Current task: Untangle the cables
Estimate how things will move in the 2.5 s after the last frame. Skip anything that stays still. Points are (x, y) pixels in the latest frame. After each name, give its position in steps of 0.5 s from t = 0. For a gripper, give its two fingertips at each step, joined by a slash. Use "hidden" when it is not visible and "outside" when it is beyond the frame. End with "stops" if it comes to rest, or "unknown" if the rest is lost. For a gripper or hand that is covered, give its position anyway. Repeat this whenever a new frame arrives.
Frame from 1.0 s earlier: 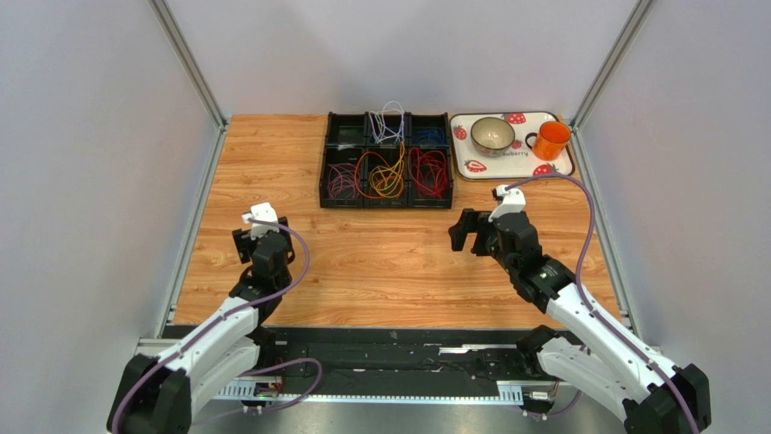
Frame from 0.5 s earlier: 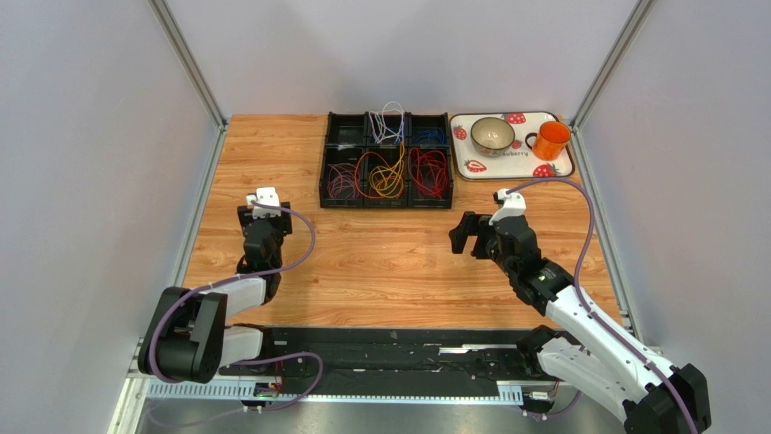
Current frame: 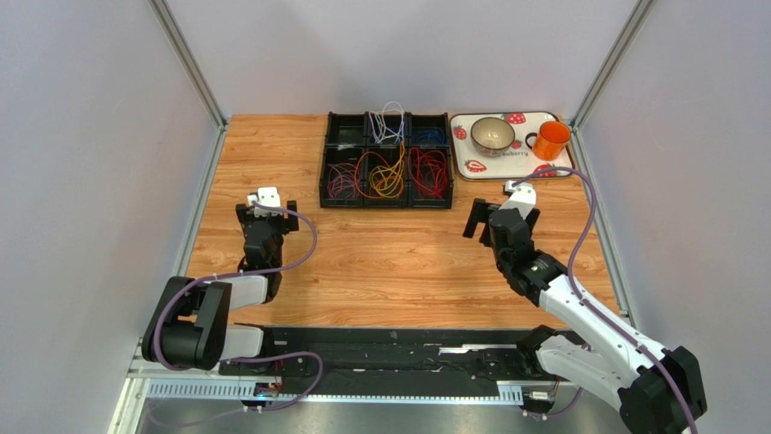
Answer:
right gripper: (467, 236)/(492, 245) (494, 230)/(546, 239) (501, 235)/(553, 246) (498, 232)/(551, 241) stops

